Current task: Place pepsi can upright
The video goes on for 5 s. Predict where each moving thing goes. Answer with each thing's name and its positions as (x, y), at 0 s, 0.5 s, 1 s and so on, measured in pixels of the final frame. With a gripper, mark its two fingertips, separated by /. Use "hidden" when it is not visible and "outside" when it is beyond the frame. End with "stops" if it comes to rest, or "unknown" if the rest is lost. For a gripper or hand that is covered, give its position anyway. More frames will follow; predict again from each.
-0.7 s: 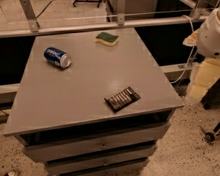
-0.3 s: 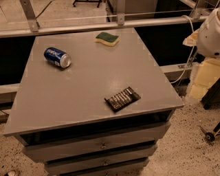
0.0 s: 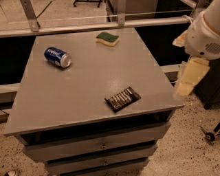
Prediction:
robot gripper with yellow fingers: (177, 98)/(174, 44) (138, 88)/(141, 43) (114, 80)/(121, 41) (98, 75)/(106, 40) (83, 71)/(93, 39) (68, 67)/(81, 39) (57, 65)/(72, 39) (48, 63)/(65, 39) (44, 64)/(64, 42) (46, 65)/(63, 46) (49, 62)/(59, 47)

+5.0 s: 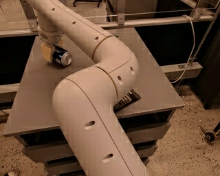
blue Pepsi can: (59, 55) (60, 48) (63, 42) (65, 40) (73, 41) (83, 44) (86, 48) (87, 52) (89, 56) stops
robot gripper with yellow fingers: (49, 62)/(59, 47) (49, 54)/(59, 40) (48, 45)/(58, 32) (51, 42)/(61, 28) (60, 41)/(70, 27) (70, 43)/(80, 27) (75, 48)/(83, 31) (77, 53)/(84, 36) (79, 57)/(84, 41) (83, 64)/(90, 41) (94, 76)/(102, 38)

